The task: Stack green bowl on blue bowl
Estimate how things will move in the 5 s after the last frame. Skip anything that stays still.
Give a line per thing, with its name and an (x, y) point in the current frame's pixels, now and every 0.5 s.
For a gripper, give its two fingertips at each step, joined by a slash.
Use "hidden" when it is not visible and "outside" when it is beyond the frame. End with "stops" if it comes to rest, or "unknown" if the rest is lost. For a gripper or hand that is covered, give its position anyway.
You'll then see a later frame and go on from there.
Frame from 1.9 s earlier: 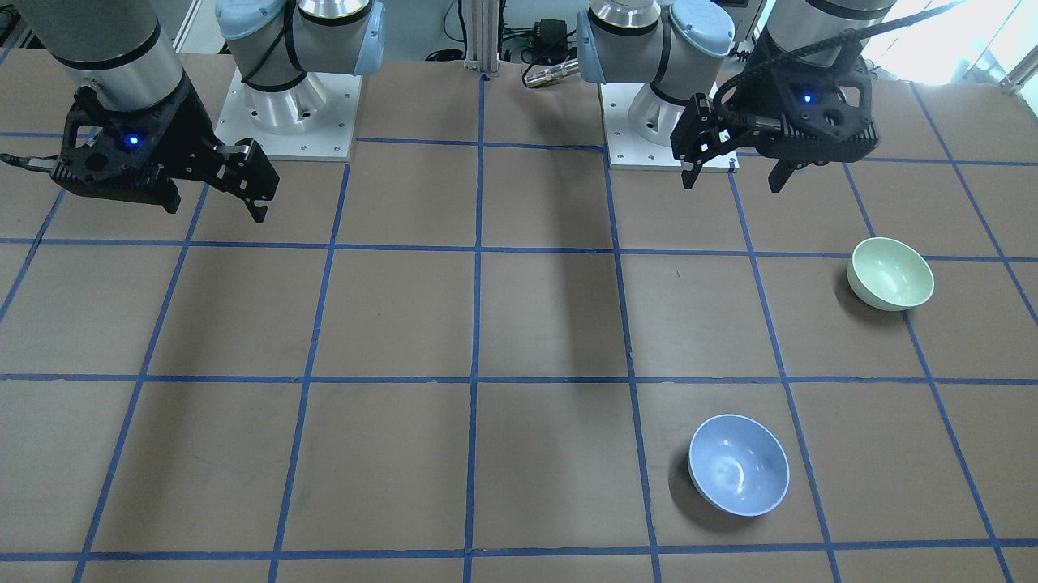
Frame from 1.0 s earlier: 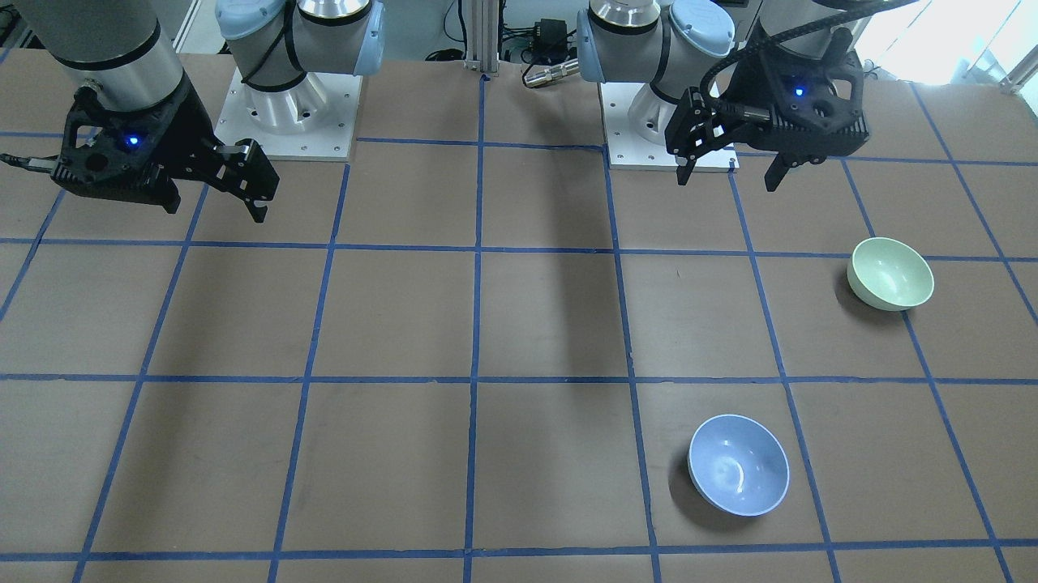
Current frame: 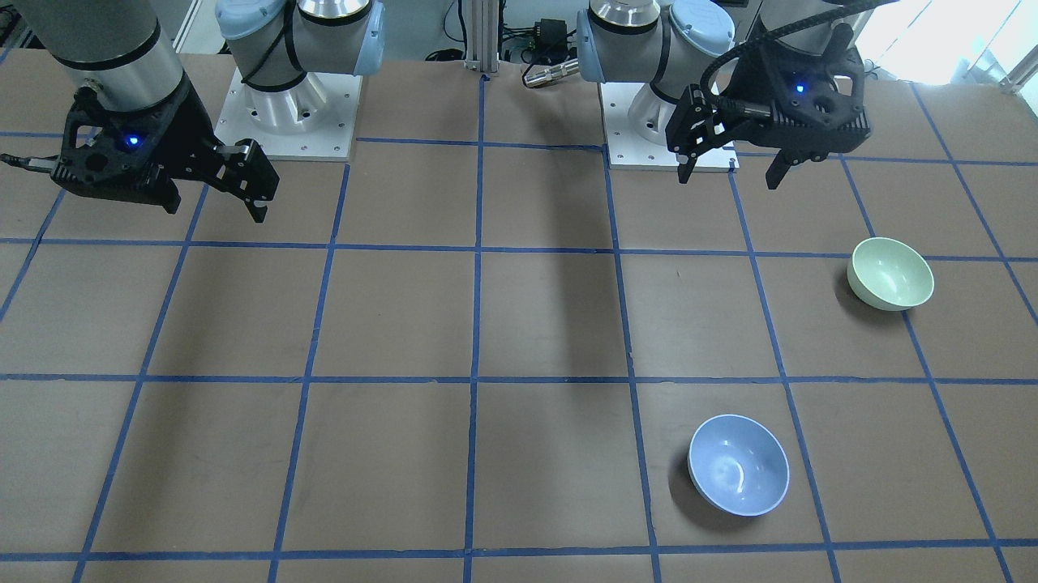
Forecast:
robot's left gripper: (764, 186)/(684, 180) (822, 205)/(744, 202) (926, 227)/(857, 223) (988, 242)/(929, 233) (978, 254)/(930, 244) (956, 270)/(914, 261) (932, 277)/(895, 270) (923, 280)/(886, 274) (918, 279)/(883, 274) (903, 280)/(883, 277) (897, 280)/(891, 279)

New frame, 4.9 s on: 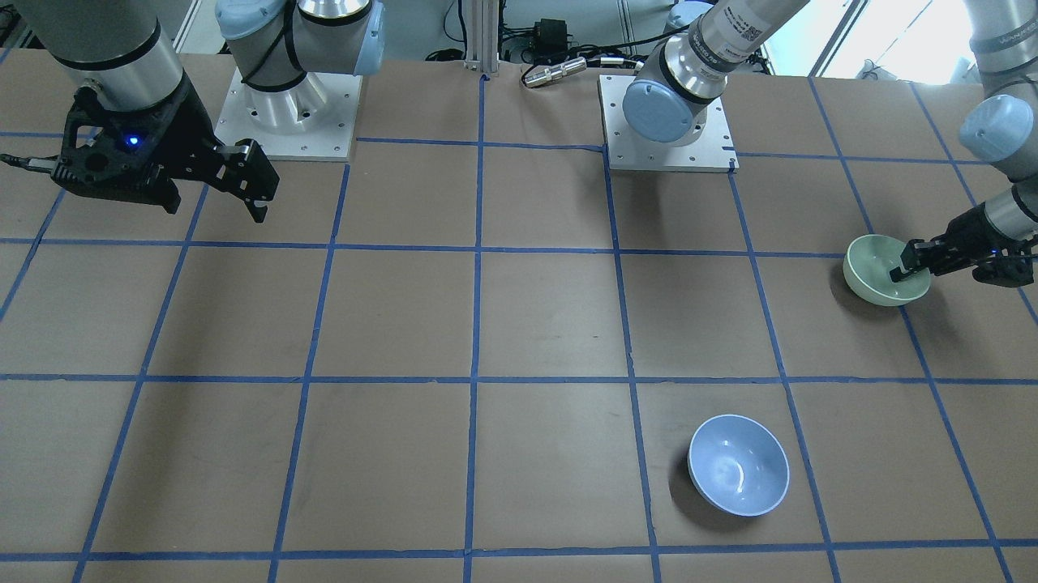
green bowl: (887, 270) (887, 269) (891, 268) (903, 266) (876, 300) (835, 347) (793, 394) (787, 425) (781, 457) (776, 462) (771, 461)
robot's left gripper: (896, 280)/(890, 279) (898, 280)/(893, 279) (900, 279)/(895, 278) (913, 275)/(909, 274) (926, 296)/(921, 295) (874, 347)/(870, 346) (807, 391)/(803, 392) (801, 437)/(797, 438) (793, 454)/(789, 455) (786, 457)/(782, 458) (781, 454)/(777, 455)

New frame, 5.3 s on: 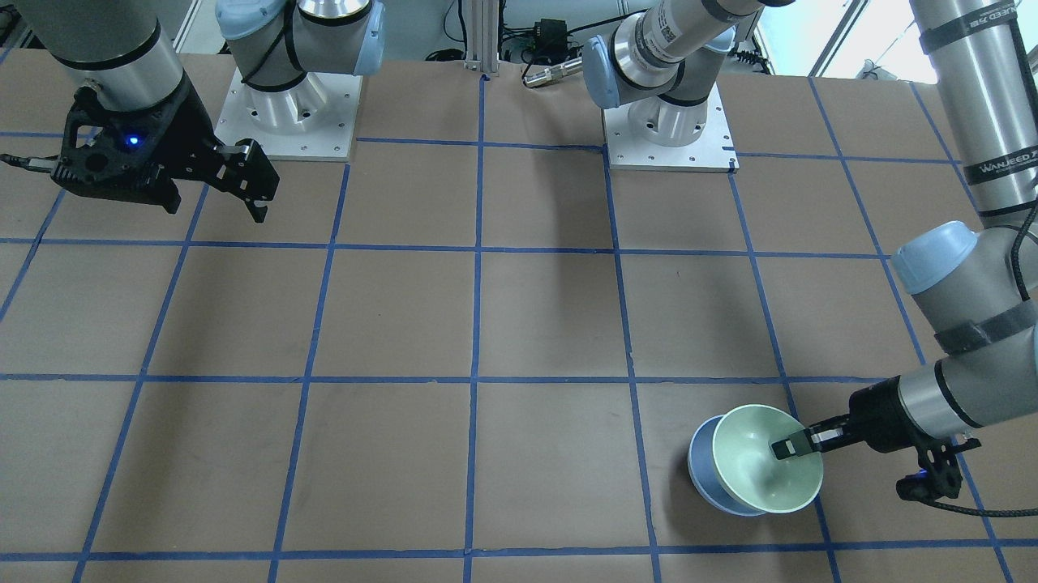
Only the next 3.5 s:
green bowl: (767, 460) (760, 460) (752, 461) stops
robot's left gripper: (778, 451)/(774, 452) (781, 445)/(767, 449) (805, 434)/(766, 445) (813, 389)/(755, 399) (796, 302)/(721, 308) (747, 226)/(667, 227) (753, 186)/(672, 185) (763, 183)/(680, 182)

